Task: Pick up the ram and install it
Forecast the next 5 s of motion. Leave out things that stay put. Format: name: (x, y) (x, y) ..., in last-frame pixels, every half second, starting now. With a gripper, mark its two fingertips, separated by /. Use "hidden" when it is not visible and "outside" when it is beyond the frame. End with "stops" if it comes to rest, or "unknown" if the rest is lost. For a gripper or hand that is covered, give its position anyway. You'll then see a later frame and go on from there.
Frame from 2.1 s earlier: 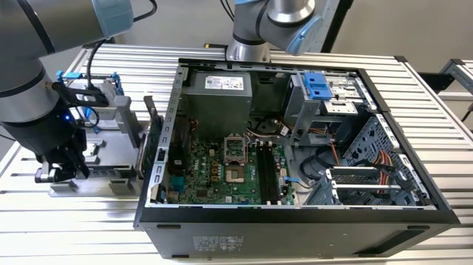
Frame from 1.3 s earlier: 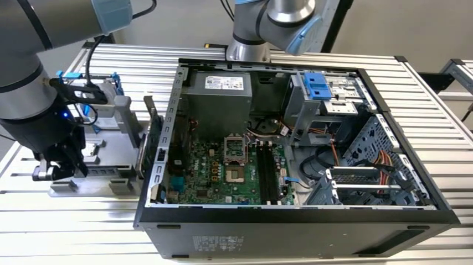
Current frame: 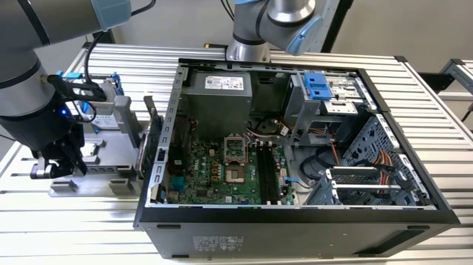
RAM stick: (87, 169) (87, 169) (86, 168) (86, 168) (84, 167) (83, 166) (80, 164) (77, 161) (74, 158) stops
gripper: (81, 172)/(81, 172) (81, 172)/(81, 172) (80, 171)/(80, 171) (80, 171)/(80, 171) (79, 170)/(79, 170) (78, 169)/(78, 169) (76, 166)/(76, 166) (74, 163)/(74, 163) (72, 161)/(72, 161) stops

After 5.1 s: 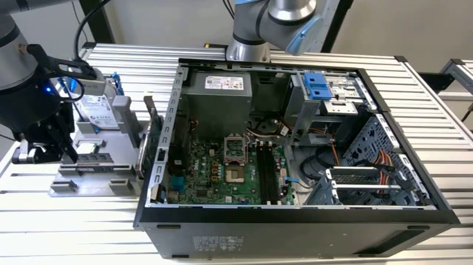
RAM stick: (73, 158) (71, 156) (70, 154) (68, 152) (66, 150) (65, 149) (65, 149) stops
gripper: (72, 160)/(72, 160) (70, 158)/(70, 158) (69, 156)/(69, 156) (67, 155)/(67, 155) (66, 153)/(66, 153) (65, 151)/(65, 151) (64, 150)/(64, 150) stops

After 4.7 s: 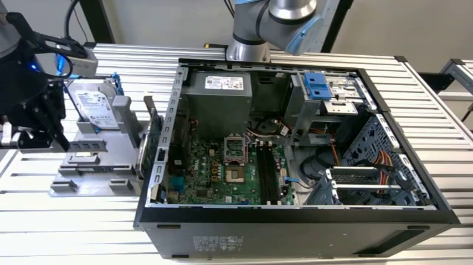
RAM stick: (63, 146) (63, 146) (62, 145) (62, 145) (61, 144) (60, 143) (59, 142) (58, 141) (57, 140) (56, 137) (54, 135)
gripper: (63, 149)/(63, 149) (62, 148)/(62, 148) (62, 148)/(62, 148) (62, 147)/(62, 147) (61, 146)/(61, 146) (60, 145)/(60, 145) (59, 144)/(59, 144) (59, 143)/(59, 143) (58, 142)/(58, 142) (56, 140)/(56, 140) (54, 137)/(54, 137)

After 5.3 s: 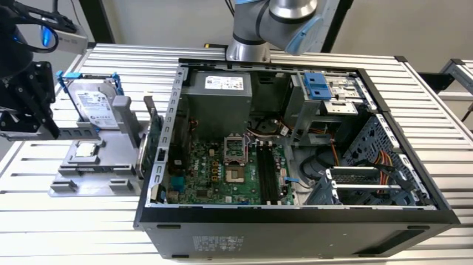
RAM stick: (52, 133) (51, 132) (50, 130) (48, 128) (46, 126) (44, 124) (43, 122) (41, 120) (39, 119) (38, 117) (36, 115)
gripper: (53, 136)/(53, 136) (51, 134)/(51, 134) (50, 133)/(50, 133) (49, 131)/(49, 131) (47, 128)/(47, 128) (45, 126)/(45, 126) (44, 124)/(44, 124) (42, 122)/(42, 122) (41, 121)/(41, 121) stops

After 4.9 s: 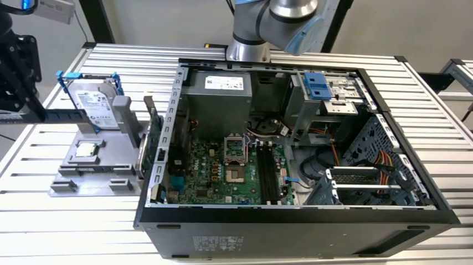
RAM stick: (36, 116) (34, 114) (36, 113) (42, 112) (49, 112) (57, 112) (74, 112) (90, 112) (107, 112) (123, 113) (139, 113)
gripper: (39, 118)/(39, 118) (38, 116)/(38, 116) (36, 114)/(36, 114) (36, 113)/(36, 113) (41, 113)/(41, 113) (59, 114)/(59, 114) (76, 114)/(76, 114) (93, 114)/(93, 114) (110, 114)/(110, 114) (126, 115)/(126, 115) (142, 115)/(142, 115)

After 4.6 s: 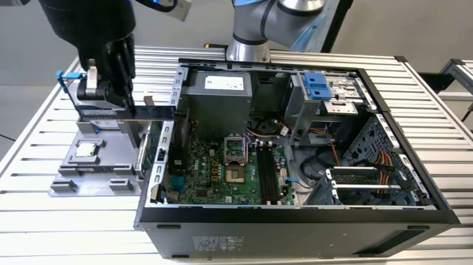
RAM stick: (126, 113) (142, 113) (157, 113) (173, 113) (184, 113) (199, 113) (213, 113) (225, 113) (233, 113) (241, 114) (247, 114)
gripper: (129, 115)/(129, 115) (145, 115)/(145, 115) (160, 115)/(160, 115) (175, 115)/(175, 115) (189, 115)/(189, 115) (202, 116)/(202, 116) (215, 116)/(215, 116) (226, 116)/(226, 116) (234, 116)/(234, 116) (242, 116)/(242, 116) (248, 116)/(248, 116)

